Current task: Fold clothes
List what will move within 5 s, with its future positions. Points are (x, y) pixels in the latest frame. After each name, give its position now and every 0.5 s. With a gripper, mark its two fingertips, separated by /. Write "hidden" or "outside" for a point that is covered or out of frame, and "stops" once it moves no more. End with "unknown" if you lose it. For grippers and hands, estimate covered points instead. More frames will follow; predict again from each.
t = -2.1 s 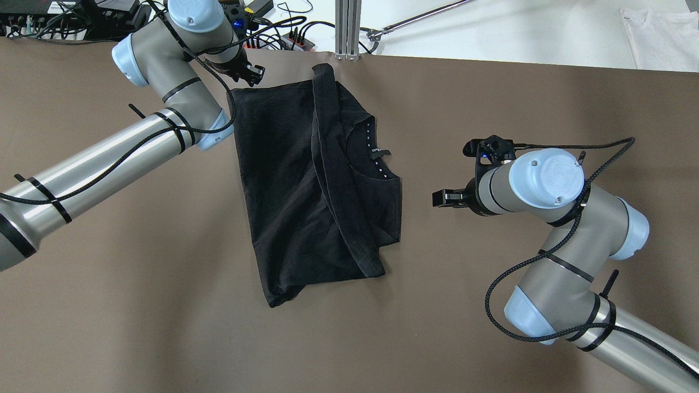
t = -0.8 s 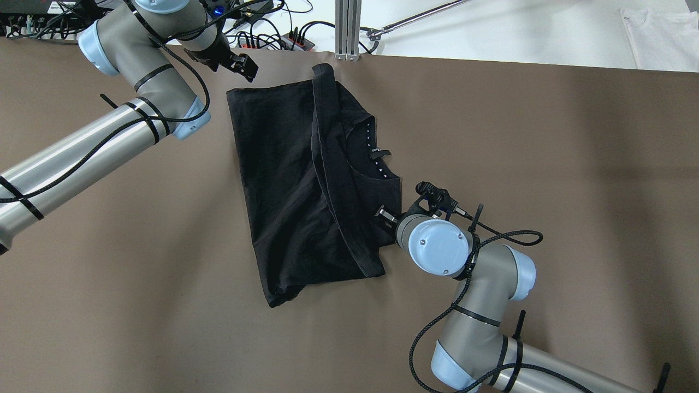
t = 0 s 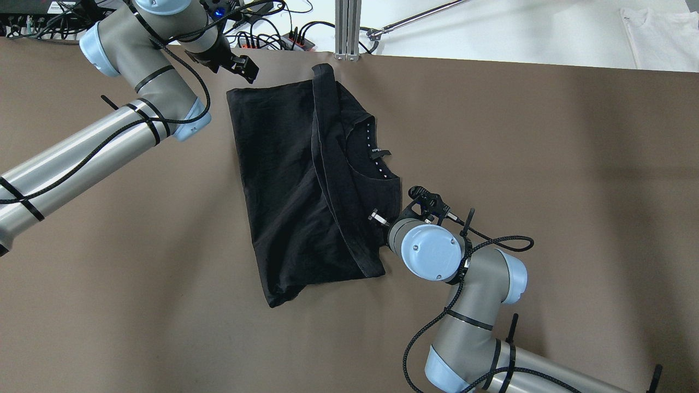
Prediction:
black T-shirt: (311, 186) (312, 186) (317, 196) (323, 206) (328, 217) (329, 217) (329, 217) (329, 217) (330, 217) (342, 217) (356, 217)
left gripper: (255, 77)/(255, 76) (254, 79)/(254, 78) (254, 80)/(254, 79) (254, 81)/(254, 80) (253, 82)/(253, 81) (251, 84)/(251, 83) (248, 87)/(248, 86) stops
right gripper: (370, 214)/(375, 216) (372, 217)/(373, 218) (376, 234)/(377, 235) (381, 251)/(382, 253) (385, 269)/(386, 270) (364, 247)/(365, 249) (341, 223)/(342, 225) (349, 211)/(350, 213) (364, 203)/(365, 203) (391, 201)/(392, 201) (395, 200)/(397, 200)

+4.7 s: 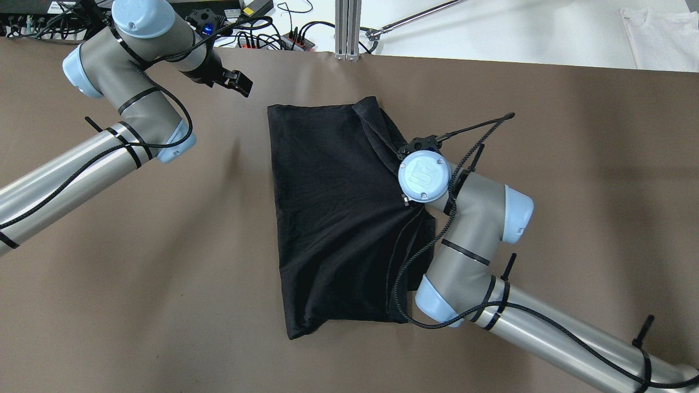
black T-shirt: (348, 217) (360, 217) (365, 217) (365, 217) (369, 217) (376, 214) (376, 214) (376, 214) (376, 214) (380, 212) (388, 207)
right gripper: (402, 201)/(403, 201) (391, 200)/(394, 200) (392, 221)/(396, 221) (404, 252)/(409, 252) (426, 234)/(429, 234) (433, 219)/(435, 219) (409, 184)/(414, 184) (388, 150)/(394, 149) (384, 134)/(387, 133) (406, 123)/(408, 123) (420, 127)/(422, 126)

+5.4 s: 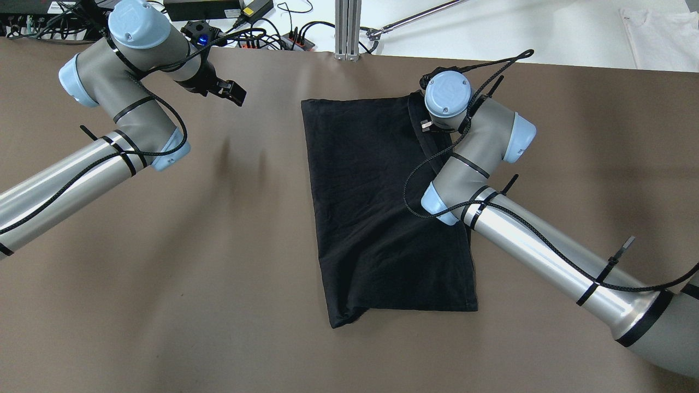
right gripper: (421, 127)/(423, 126) (401, 126)/(406, 125) (412, 157)/(417, 156) (417, 163)/(422, 161) (416, 173)/(421, 171) (411, 182)/(416, 180) (415, 179)/(420, 177) (420, 179)/(423, 177) (421, 180)/(424, 179) (422, 182)/(424, 181) (423, 174)/(425, 173)

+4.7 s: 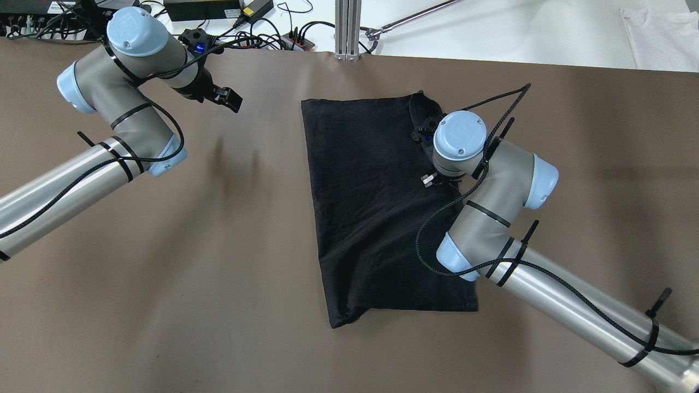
black T-shirt: (389, 207) (396, 207) (403, 206) (407, 205) (407, 205) (407, 205) (407, 205) (407, 205) (403, 206) (372, 214) (340, 221)
left gripper: (239, 107)/(239, 106) (245, 105)/(245, 104) (251, 104)/(251, 103) (269, 114)/(269, 113) (314, 157)/(314, 156) (346, 197)/(345, 196) (353, 212)/(348, 212) (354, 213)/(350, 213) (349, 213)/(348, 213) (314, 218)/(313, 218) (279, 222)/(277, 222)
right gripper: (423, 182)/(424, 181) (423, 171)/(425, 170) (423, 159)/(426, 159) (425, 151)/(428, 151) (433, 154)/(436, 154) (444, 162)/(448, 162) (451, 166)/(454, 166) (452, 167)/(455, 167) (452, 167)/(455, 167) (449, 169)/(452, 169) (446, 170)/(448, 170)

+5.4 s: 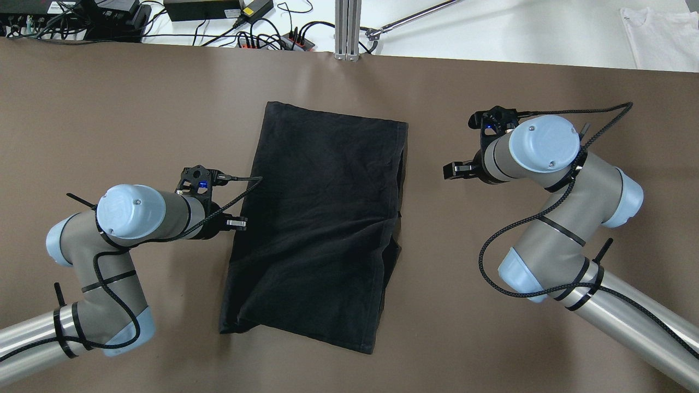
left gripper: (253, 225)/(251, 225) (224, 227)/(222, 227) (220, 254)/(218, 255) (230, 296)/(225, 298) (233, 307)/(228, 310) (237, 313)/(231, 316) (241, 313)/(236, 316) (245, 313)/(240, 315) stops
right gripper: (443, 171)/(446, 171) (411, 185)/(414, 185) (393, 194)/(396, 196) (381, 206)/(384, 208) (380, 207)/(383, 208) (377, 210)/(380, 212) (372, 216)/(376, 218) (366, 236)/(370, 239) (358, 278)/(362, 283) (357, 279)/(361, 284) (352, 279)/(357, 285)

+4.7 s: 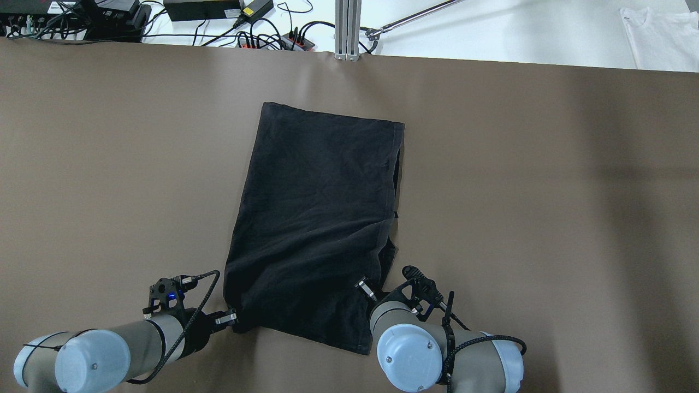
right gripper: (356, 279)/(360, 285) (351, 279)/(356, 285) (350, 279)/(355, 284) (353, 282)/(357, 286) (355, 284)/(360, 289) (355, 283)/(359, 288) (350, 279)/(354, 283) (349, 276)/(352, 280) (350, 275)/(353, 278) (354, 271)/(355, 273) (356, 267)/(357, 269)

